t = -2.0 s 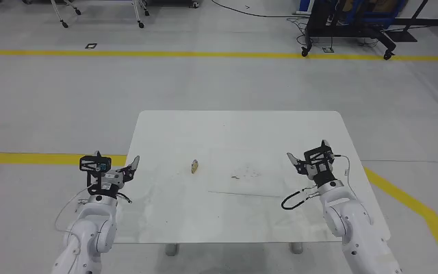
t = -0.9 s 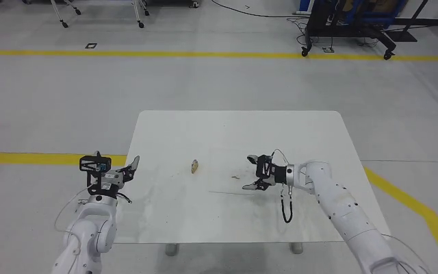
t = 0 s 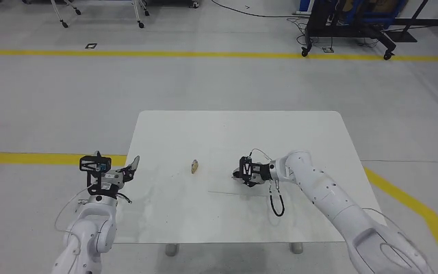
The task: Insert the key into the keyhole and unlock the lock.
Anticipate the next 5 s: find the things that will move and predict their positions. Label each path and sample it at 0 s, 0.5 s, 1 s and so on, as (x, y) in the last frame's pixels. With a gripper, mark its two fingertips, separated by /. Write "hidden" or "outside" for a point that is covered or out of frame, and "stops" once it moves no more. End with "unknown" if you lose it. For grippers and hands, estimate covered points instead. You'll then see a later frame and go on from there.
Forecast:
small silver key: (235, 177) (235, 176) (237, 171) (240, 167) (240, 165) (235, 167) (231, 169) (231, 166) (228, 162) (227, 162) (225, 163)
robot's left gripper: (98, 153)/(142, 158) (98, 153)/(142, 158) (98, 153)/(142, 158) (98, 153)/(142, 158) (98, 153)/(142, 158) (117, 148)/(158, 157) (201, 150)/(206, 174) (216, 158)/(218, 174) (223, 165)/(225, 173) (225, 165)/(226, 171) (226, 168)/(226, 168)
robot's right gripper: (233, 180)/(234, 175) (233, 176)/(233, 175) (244, 158)/(244, 158) (251, 157)/(251, 157) (237, 164)/(237, 163) (233, 167)/(233, 166) (233, 167)/(233, 166) (234, 164)/(234, 163) (230, 158)/(230, 158) (227, 160)/(227, 160) (226, 160)/(226, 160)

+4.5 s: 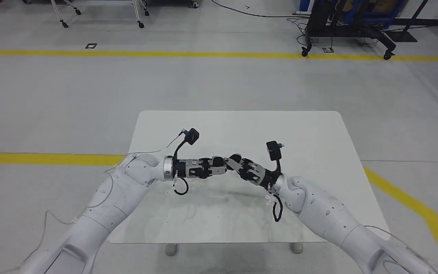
small silver key: (227, 162) (225, 163) (223, 165) (222, 172) (223, 180) (223, 180) (224, 181) (224, 182) (224, 182) (224, 183) (230, 178)
robot's left gripper: (225, 165)/(226, 171) (226, 168)/(226, 168) (222, 164)/(222, 164) (222, 182)/(222, 182) (223, 185)/(223, 186) (223, 186)/(223, 186) (223, 186)/(223, 187) (222, 184)/(223, 184) stops
robot's right gripper: (227, 160)/(227, 160) (226, 160)/(226, 160) (228, 169)/(229, 155) (231, 182)/(235, 157) (227, 185)/(231, 169) (225, 183)/(226, 175) (224, 181)/(224, 181) (227, 184)/(227, 184) (227, 188)/(229, 179) (225, 187)/(227, 178) (226, 181)/(226, 181)

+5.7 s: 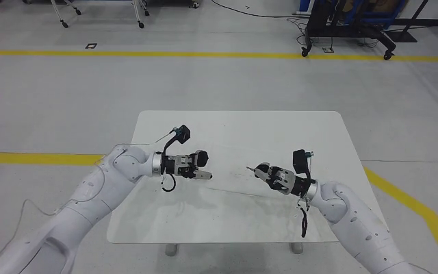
small silver key: (252, 169) (252, 169) (252, 169) (252, 169) (252, 169) (252, 169) (247, 168) (242, 166) stops
brass padlock: hidden hidden (195, 167) (197, 169) (200, 165) (201, 171) (213, 166) (224, 160) (227, 152) (228, 152) (231, 154)
robot's left gripper: (208, 157)/(210, 178) (181, 152)/(202, 176) (192, 160)/(202, 170) (198, 164)/(198, 164) (201, 161)/(201, 161) (203, 166)/(203, 166) (218, 160)/(218, 160) (227, 157)/(227, 157) (229, 149)/(229, 149) (231, 148)/(231, 148) (233, 152)/(233, 152)
robot's right gripper: (254, 170)/(254, 169) (254, 170)/(254, 169) (254, 170)/(254, 169) (254, 170)/(254, 169) (254, 170)/(254, 169) (254, 170)/(254, 169) (254, 170)/(254, 169) (244, 167)/(244, 166) stops

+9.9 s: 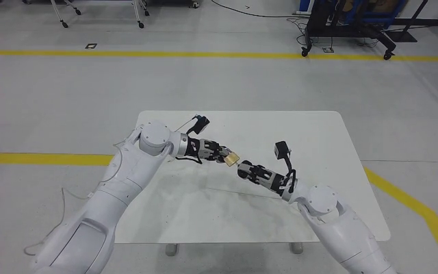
small silver key: (238, 164) (240, 163) (241, 161) (241, 160) (242, 159) (241, 154) (241, 149) (241, 154) (241, 161) (241, 163) (241, 165)
brass padlock: (230, 158) (231, 157) (230, 154) (231, 154) (232, 155) (232, 153) (232, 149) (232, 152) (233, 159) stops
robot's right gripper: (238, 166)/(238, 166) (238, 162)/(238, 162) (244, 154)/(245, 167) (256, 150)/(250, 163) (251, 153)/(251, 154) (241, 152)/(241, 152) (249, 147)/(242, 153) (259, 149)/(253, 166) (243, 158)/(239, 169) (243, 160)/(241, 167) (240, 165)/(240, 165)

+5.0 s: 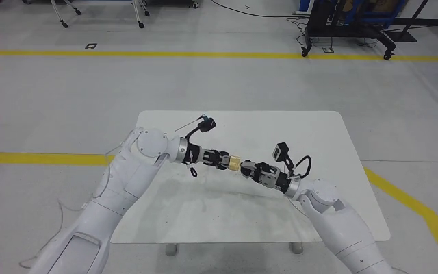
small silver key: (241, 165) (240, 170) (238, 169) (236, 168) (235, 168) (236, 165) (239, 162) (247, 151) (240, 157) (240, 173) (240, 178)
brass padlock: (232, 162) (232, 164) (231, 162) (230, 160) (230, 160) (231, 157) (233, 155) (238, 149) (232, 155) (234, 169) (234, 174)
robot's left gripper: (232, 162)/(232, 162) (232, 159)/(232, 159) (232, 156)/(232, 156) (231, 155)/(231, 155) (230, 151)/(231, 151) (231, 149)/(231, 149) (231, 149)/(231, 149) (233, 152)/(233, 152) (230, 155)/(231, 155) (238, 170)/(238, 170) (227, 174)/(248, 169)
robot's right gripper: (240, 165)/(240, 165) (239, 171)/(239, 171) (240, 169)/(240, 169) (242, 166)/(241, 168) (252, 153)/(240, 180) (233, 168)/(232, 179) (232, 167)/(230, 182) (237, 156)/(235, 170) (260, 147)/(249, 172) (286, 138)/(262, 162) (286, 138)/(262, 162)

